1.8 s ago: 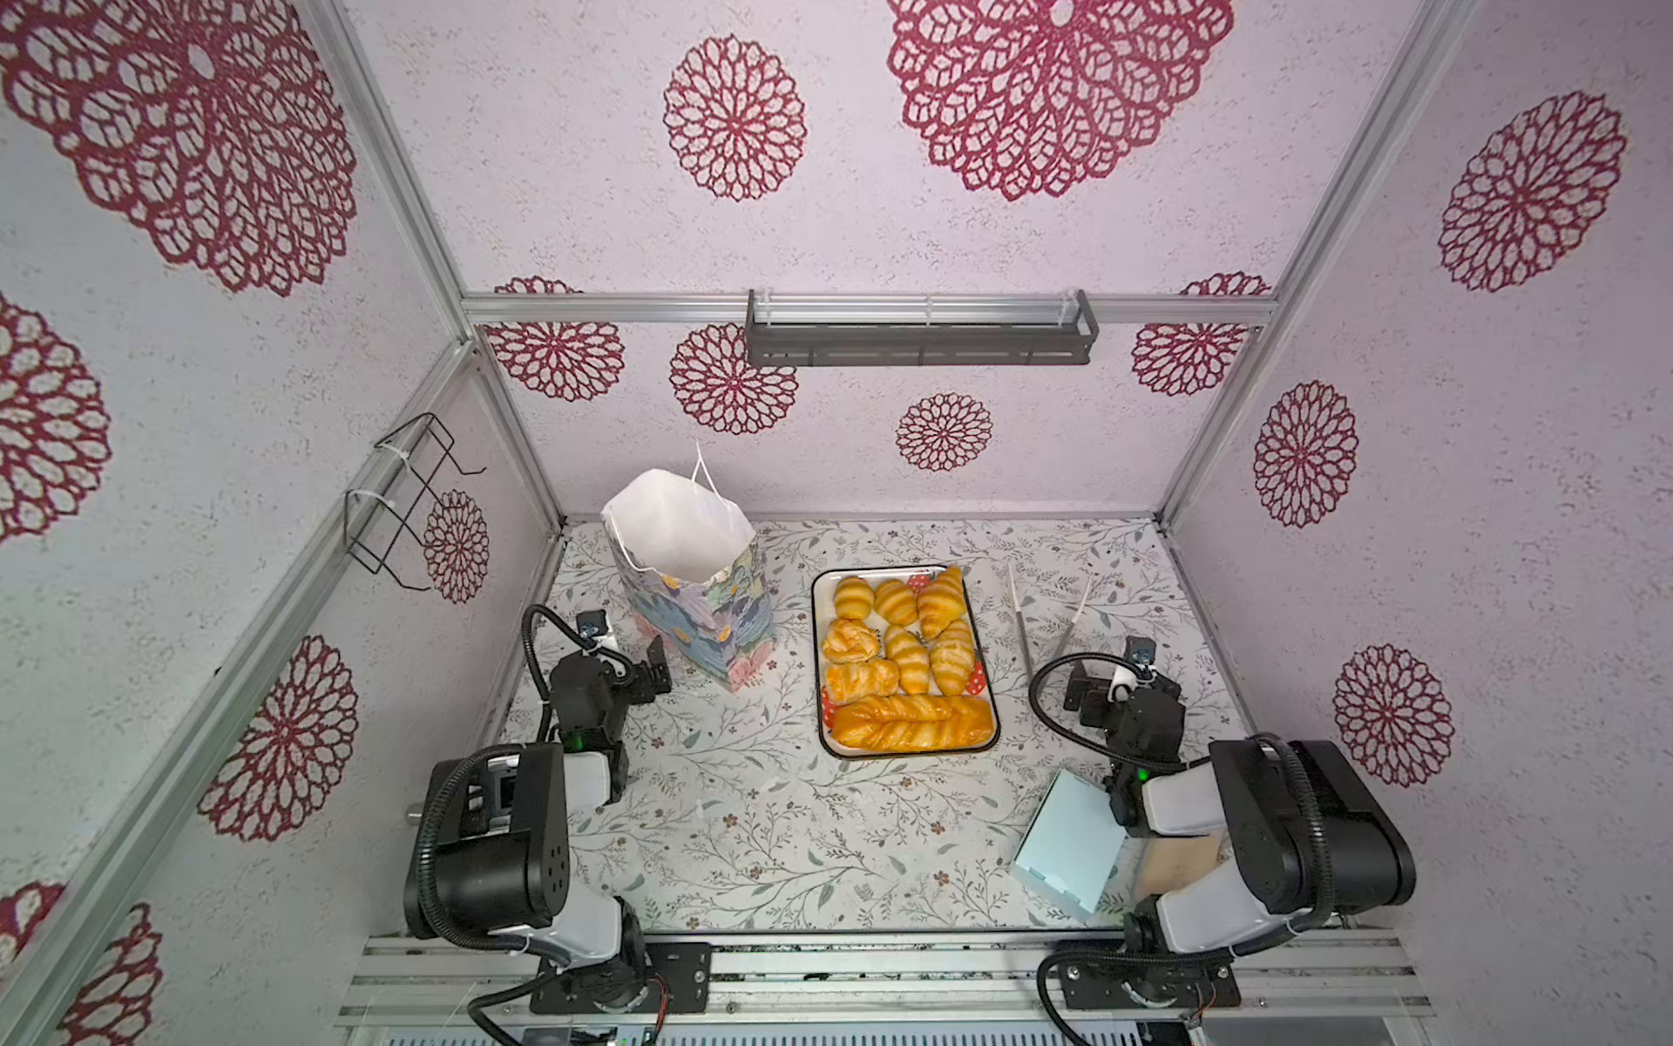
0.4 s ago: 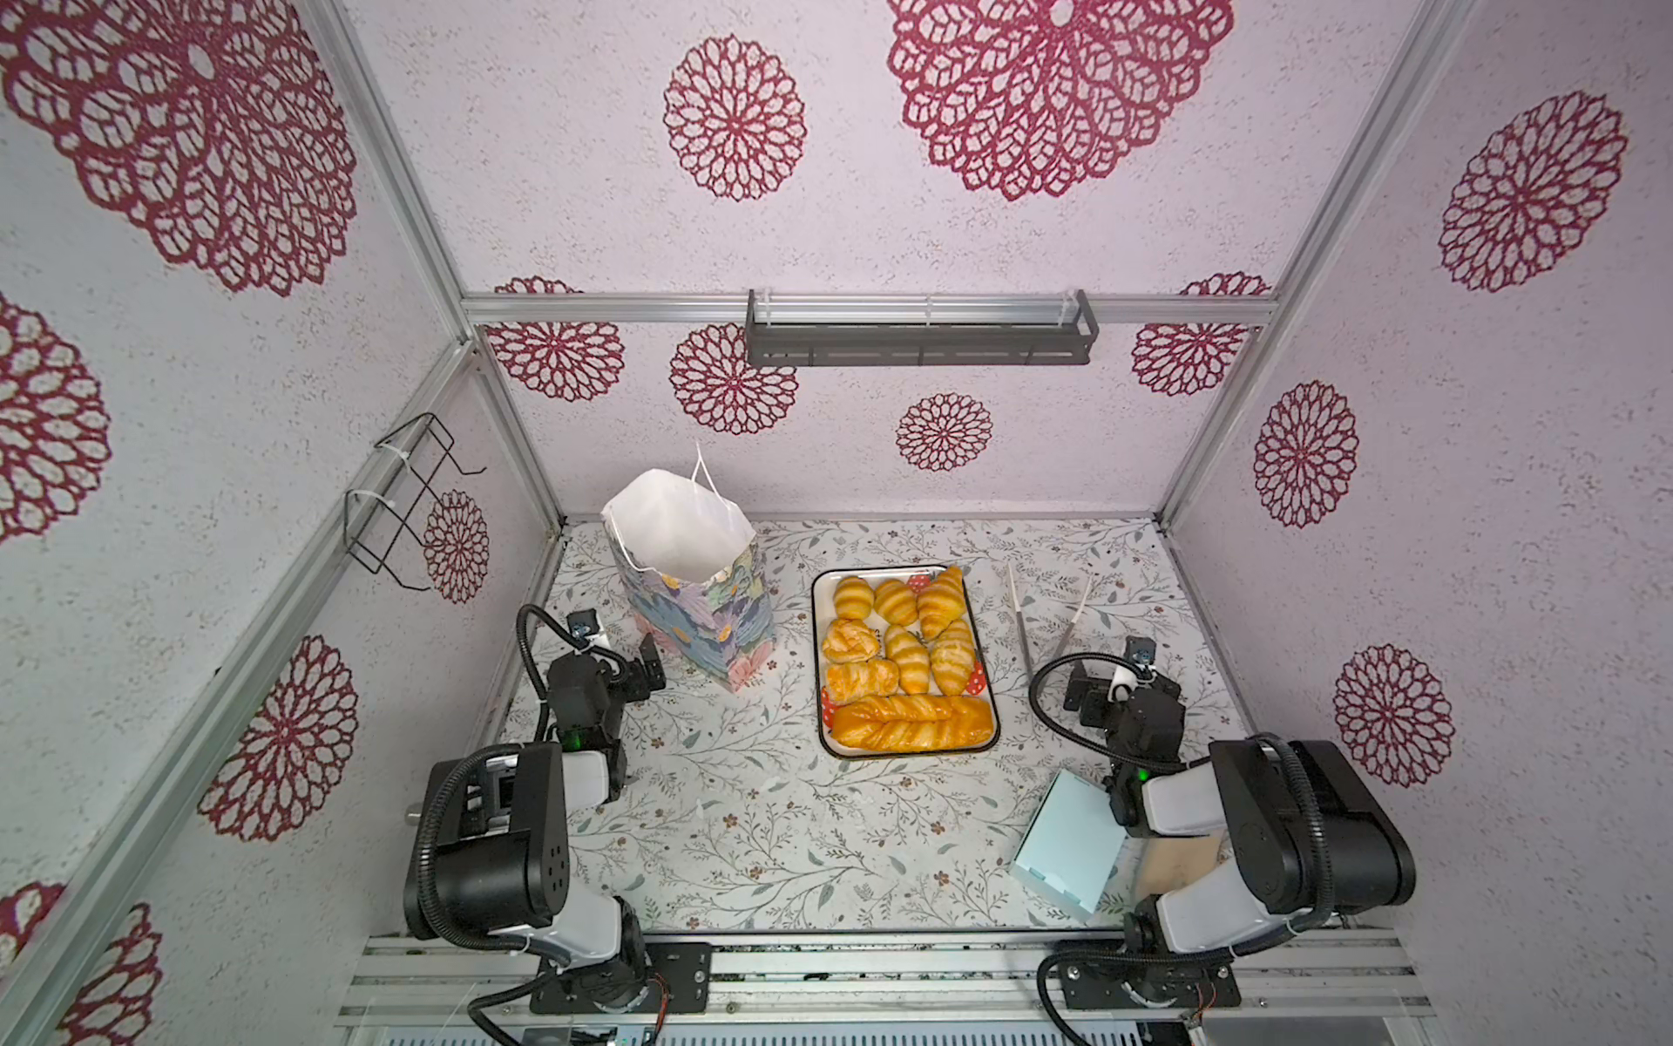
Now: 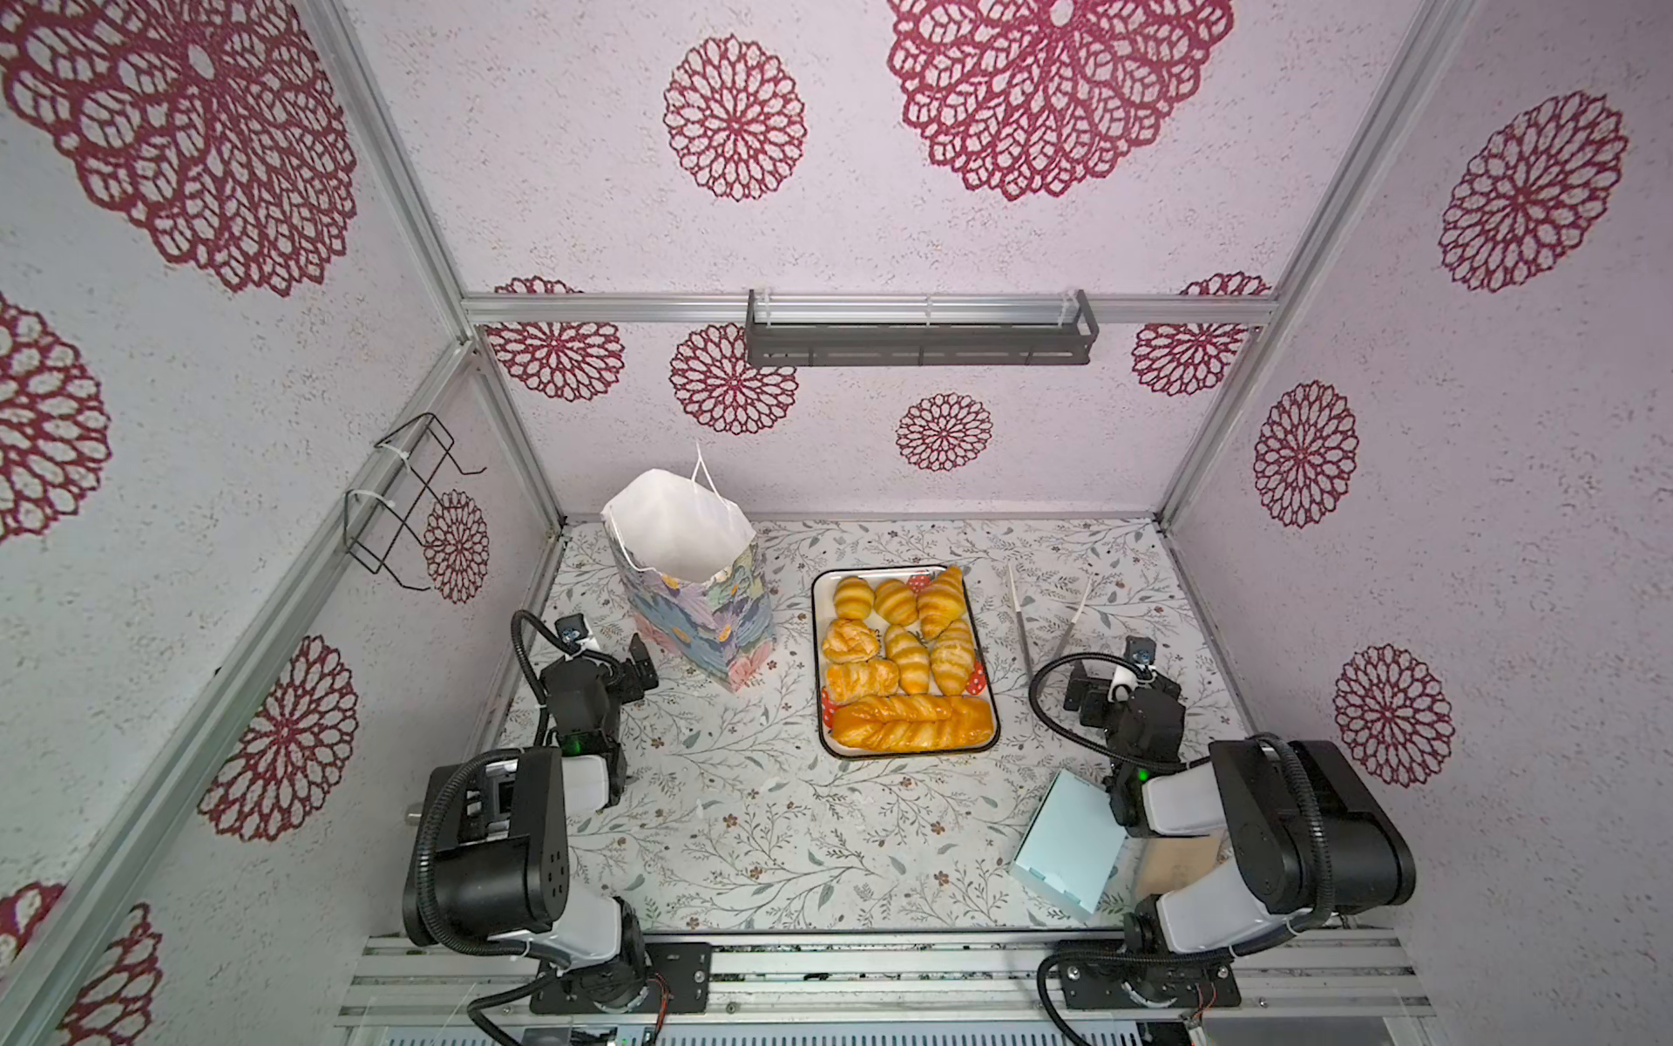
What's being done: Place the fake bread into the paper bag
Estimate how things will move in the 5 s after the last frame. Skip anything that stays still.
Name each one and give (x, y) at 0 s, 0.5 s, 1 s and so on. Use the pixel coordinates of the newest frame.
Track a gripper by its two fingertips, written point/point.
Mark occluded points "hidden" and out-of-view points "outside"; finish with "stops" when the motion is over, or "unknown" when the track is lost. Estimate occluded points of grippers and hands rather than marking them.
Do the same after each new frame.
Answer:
robot's left gripper: (569, 657)/(632, 639) (513, 689)/(573, 642) (501, 702)/(556, 644) (521, 638)/(583, 587) (570, 577)/(633, 534) (612, 578)/(664, 547) (628, 569)/(660, 552) (630, 564)/(654, 551) (639, 562)/(647, 558) (640, 562)/(642, 561) (626, 579)/(628, 578)
robot's right gripper: (1080, 663)/(1147, 672) (1101, 629)/(1171, 645) (1148, 572)/(1209, 616) (1125, 607)/(1192, 644) (1084, 612)/(1154, 637) (1072, 626)/(1143, 648) (1059, 634)/(1128, 654) stops

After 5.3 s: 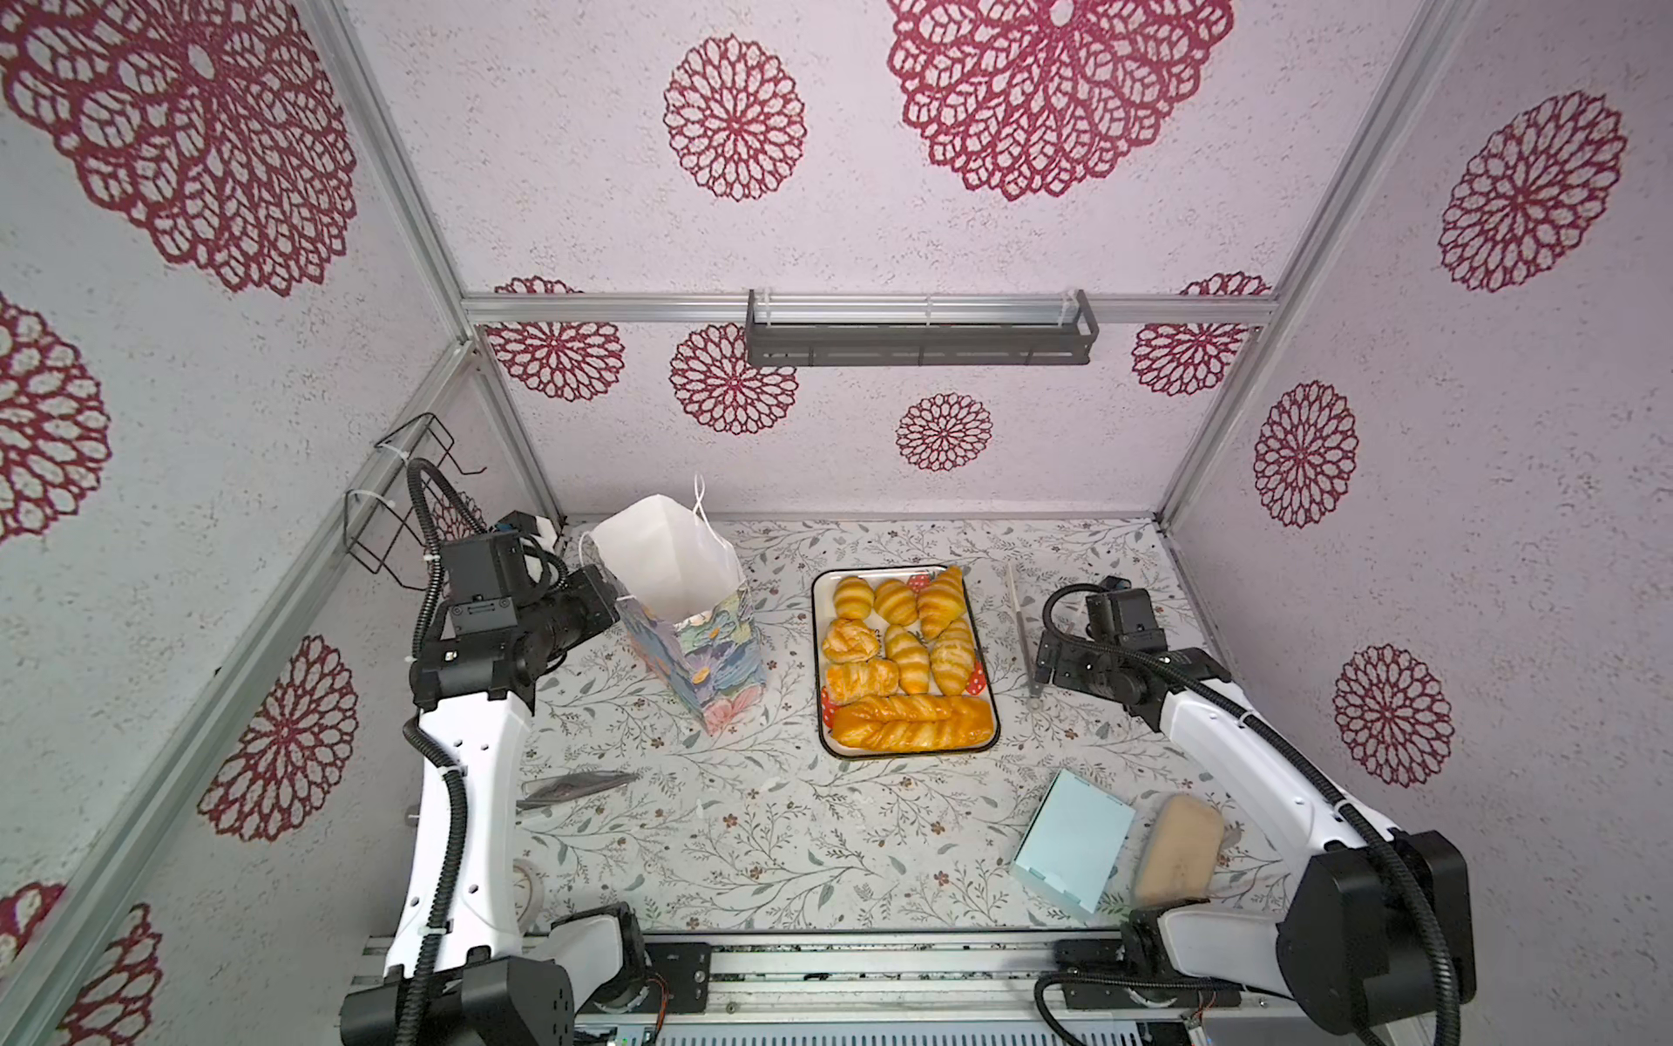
robot's right gripper: (1041, 657)/(1109, 674) (1031, 656)/(1098, 670) (1023, 655)/(1086, 670) (1015, 657)/(1075, 670) stops

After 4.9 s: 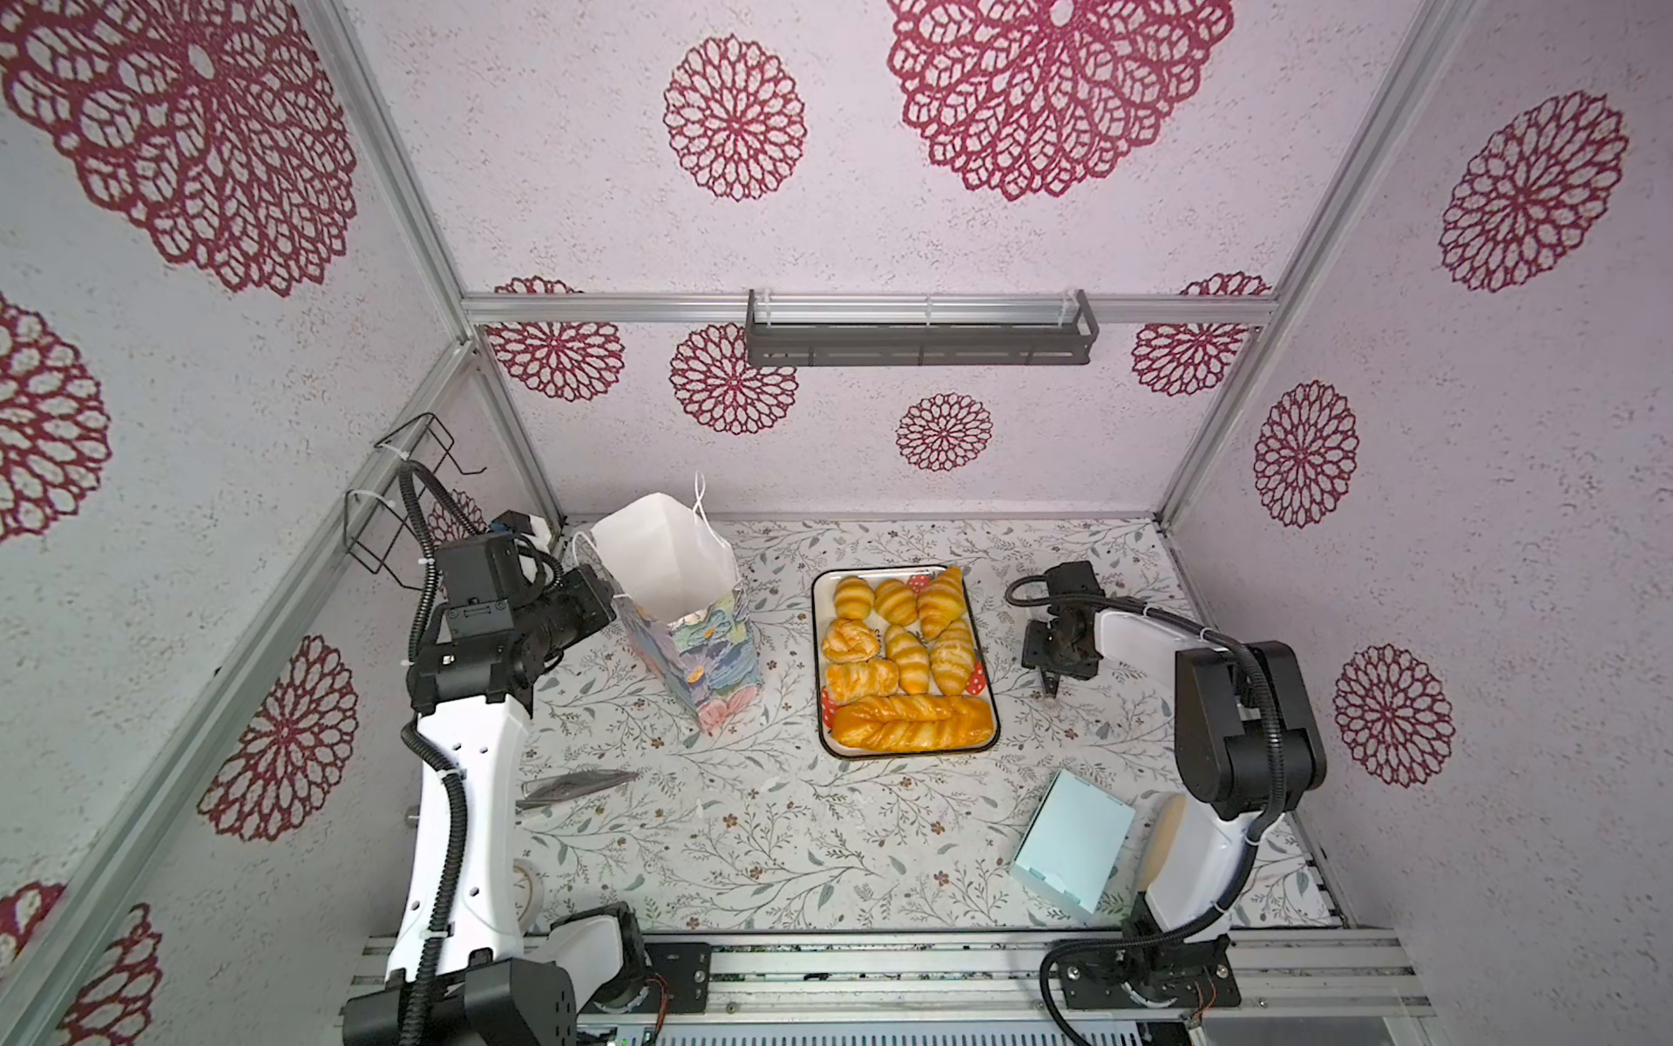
metal tongs with white tips: (1053, 628) (1061, 617) (1061, 617) (1050, 622) (1035, 628) (1017, 650) (1005, 668) (999, 671) (992, 675) stops
robot's right gripper: (1030, 657)/(1064, 664) (1040, 647)/(1072, 655) (1046, 647)/(1076, 654) (1038, 644)/(1068, 652) (1021, 653)/(1049, 663) (1002, 676)/(1029, 687) (992, 697)/(1018, 708) (984, 698)/(1011, 708) (980, 700)/(1007, 711) stops

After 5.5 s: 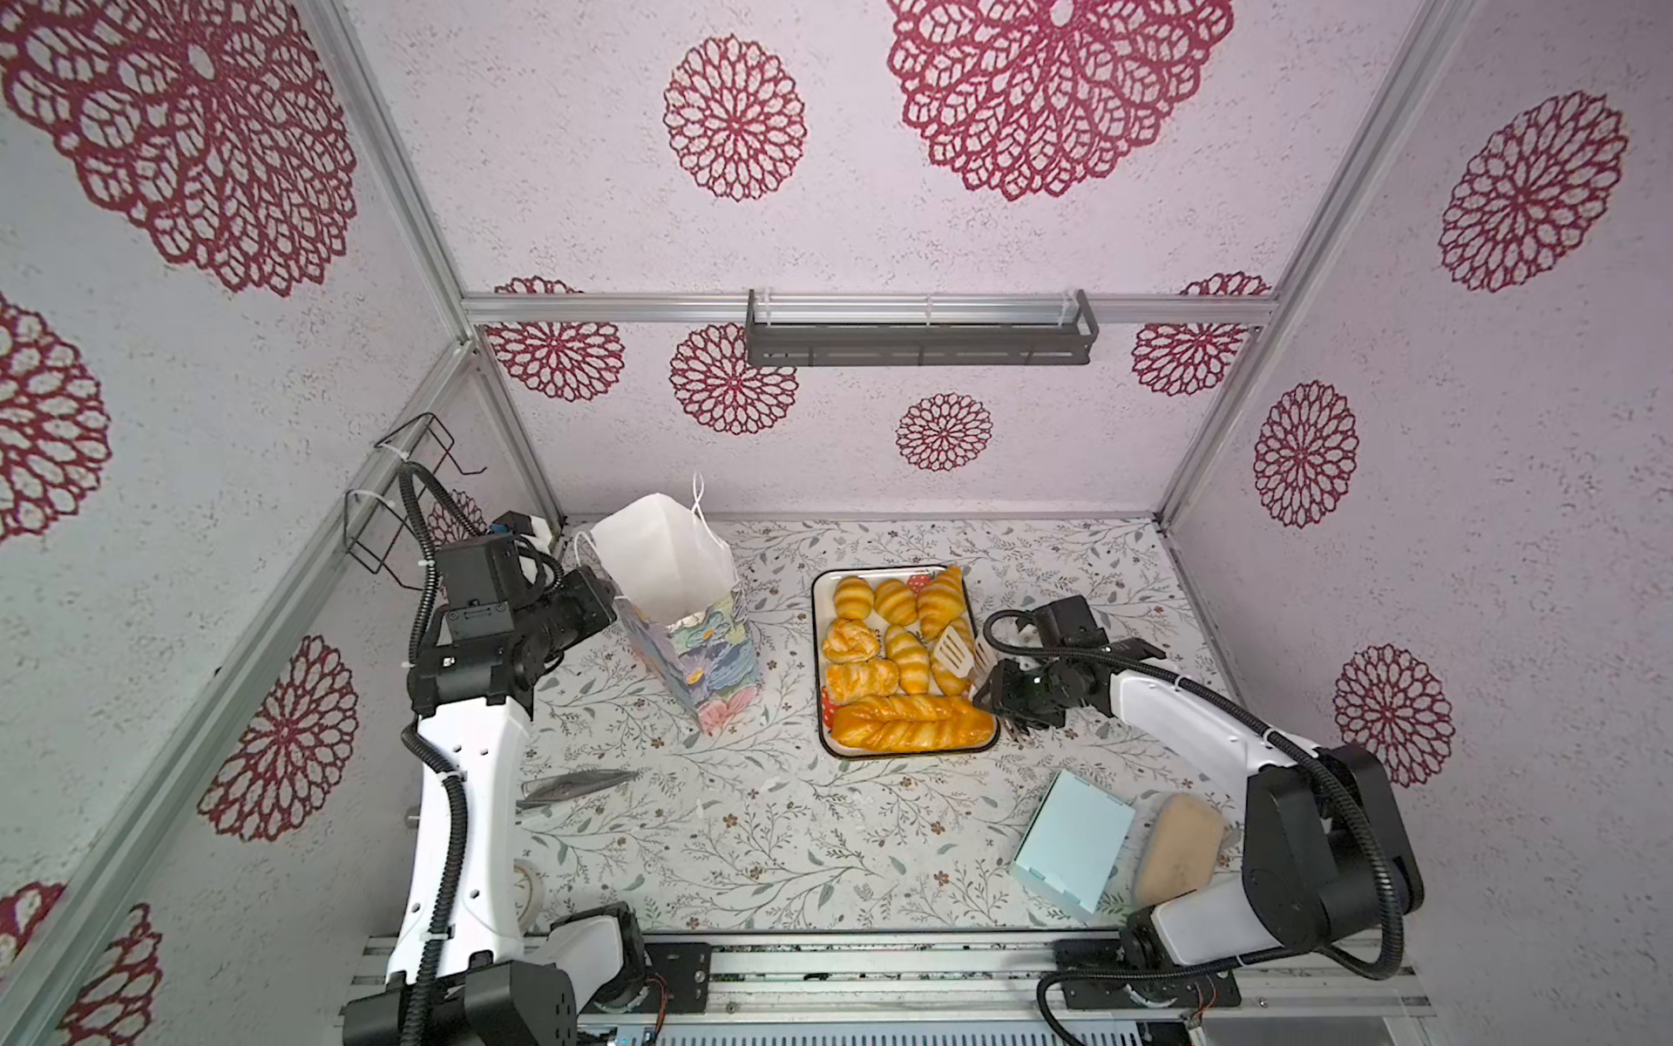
metal tongs with white tips: (983, 675) (987, 663) (990, 650) (984, 633) (938, 592) (871, 560) (783, 550) (732, 555) (734, 569) (758, 581) (776, 577)
striped fake croissant: (951, 659) (951, 642) (951, 625) (940, 602) (884, 554) (806, 516) (710, 508) (667, 524) (679, 542) (705, 553) (717, 548)
robot's right gripper: (975, 703)/(997, 711) (981, 704)/(1000, 710) (985, 687)/(1005, 693) (984, 660)/(1002, 666) (946, 619)/(962, 622) (878, 600)/(893, 598) (790, 596)/(806, 588) (746, 592)/(763, 583) (753, 602)/(771, 594) (781, 621)/(800, 611) (791, 616)/(810, 605)

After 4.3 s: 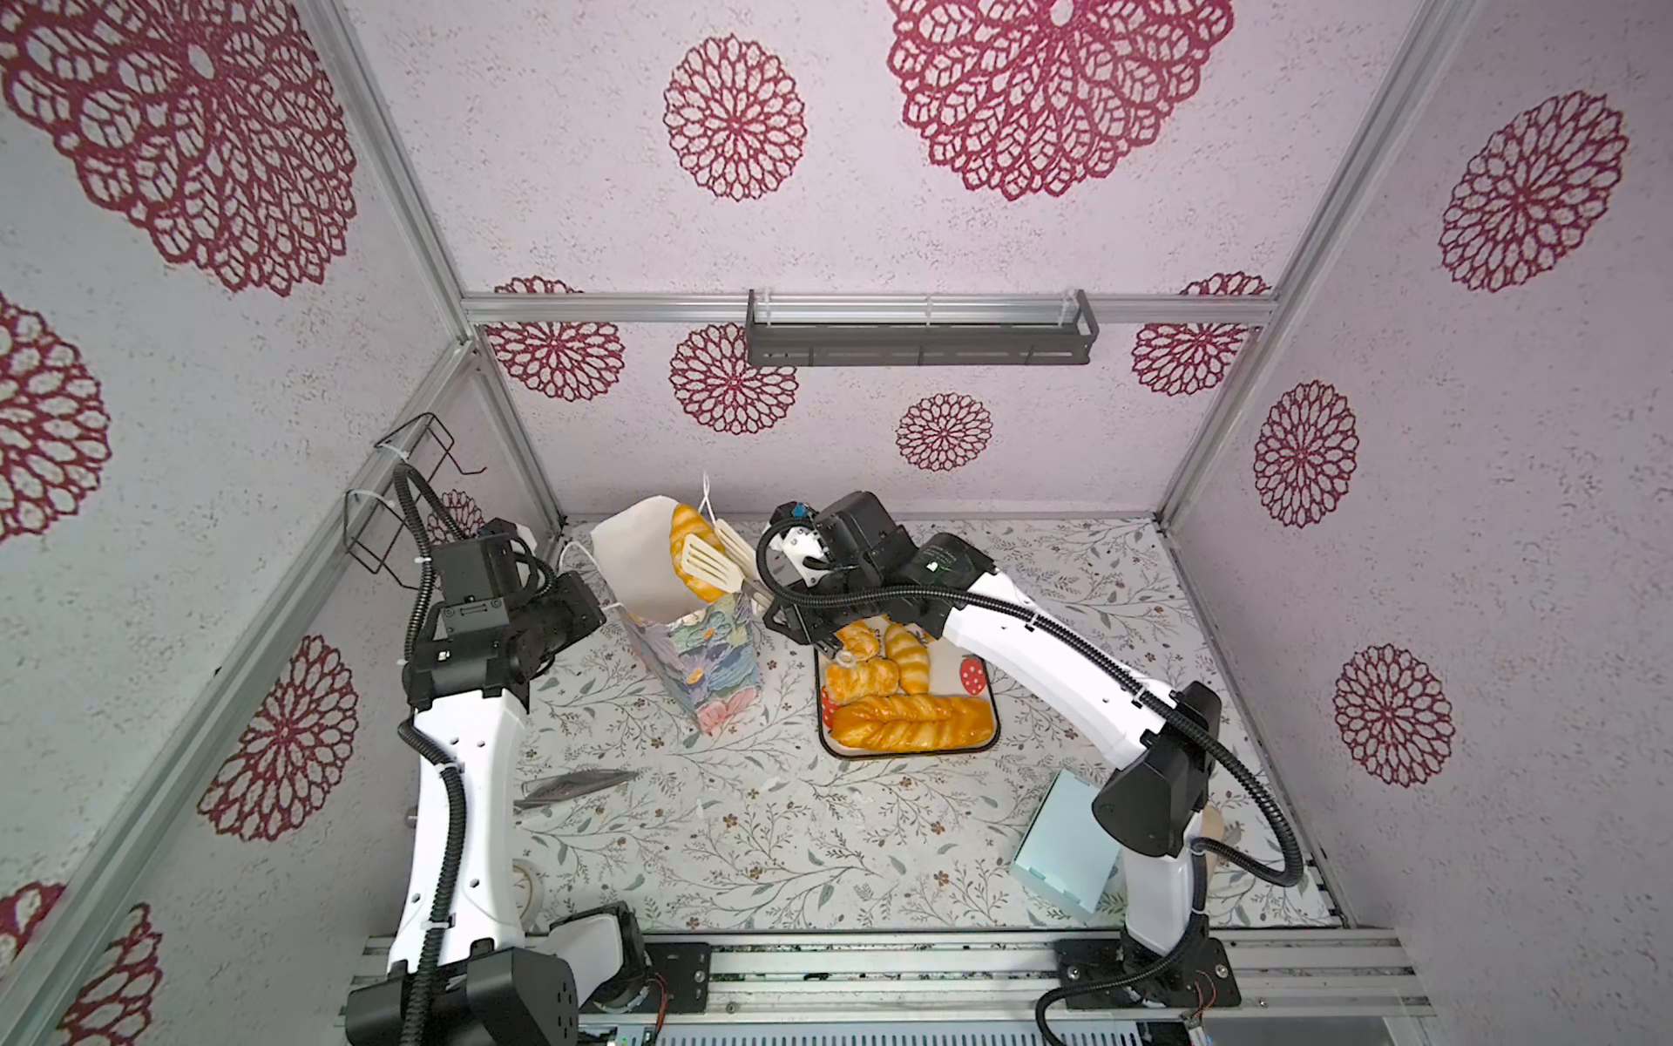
metal tongs with white tips: (748, 583) (772, 579) (762, 571) (749, 566) (749, 564) (777, 550) (843, 542) (891, 544) (931, 560) (962, 570) (983, 588)
striped fake croissant: (698, 554) (714, 550) (710, 542) (703, 536) (708, 599) stops
robot's left gripper: (586, 601)/(591, 598) (605, 599)/(611, 596) (611, 598)/(617, 594) (610, 597)/(617, 593) (611, 597)/(619, 593) (616, 596)/(622, 593) (623, 595)/(629, 591) (627, 580)/(633, 577) stops
robot's right gripper: (768, 620)/(787, 611) (792, 616)/(812, 606) (775, 600)/(795, 590) (769, 603)/(797, 591) (767, 605)/(798, 590) (779, 583)/(811, 568) (836, 572)/(868, 561) (888, 578)/(919, 572) (920, 586)/(950, 588) (949, 596)/(977, 605) (965, 610)/(990, 624)

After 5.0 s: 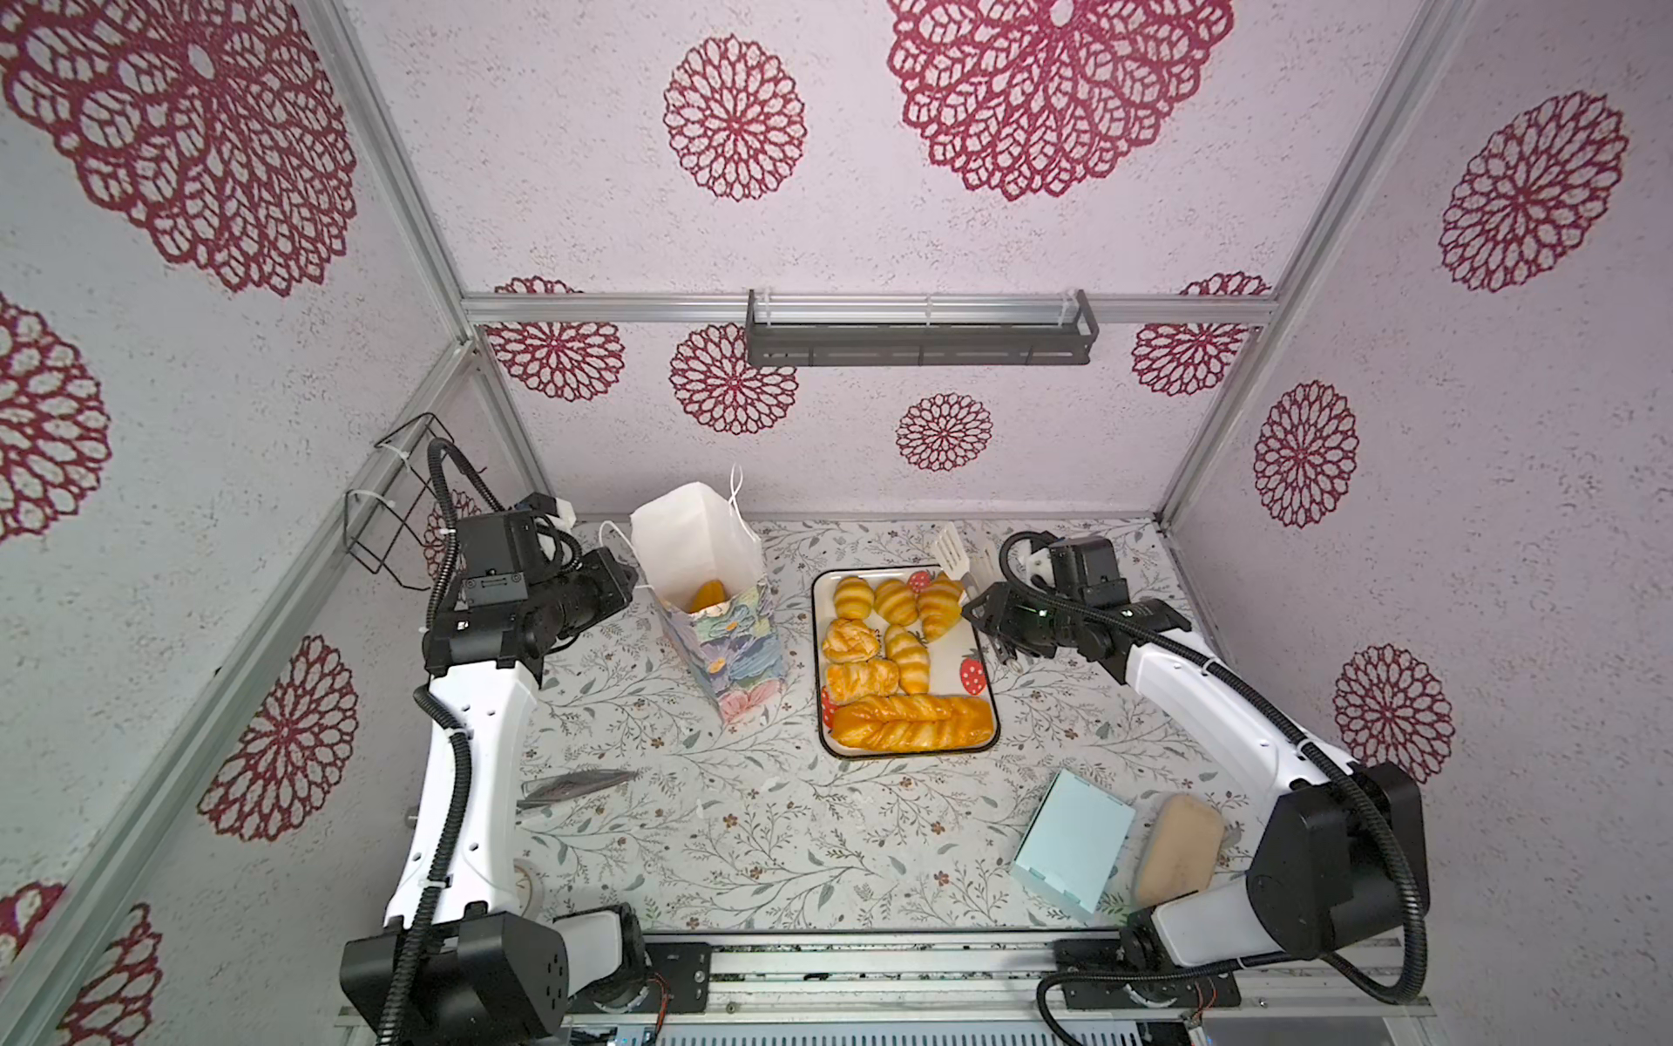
metal tongs with white tips: (983, 588) (993, 604) (993, 615) (992, 623) (990, 629) (984, 635) (978, 634) (976, 628) (979, 628) stops
robot's right gripper: (965, 610)/(990, 624) (973, 624)/(994, 641) (972, 634)/(992, 652) (970, 646)/(989, 664) (965, 648)/(984, 667) (961, 655)/(980, 675) (956, 655)/(974, 676) (952, 644)/(970, 665) (956, 646)/(966, 657) (960, 646)/(969, 656) (969, 651)/(977, 659)

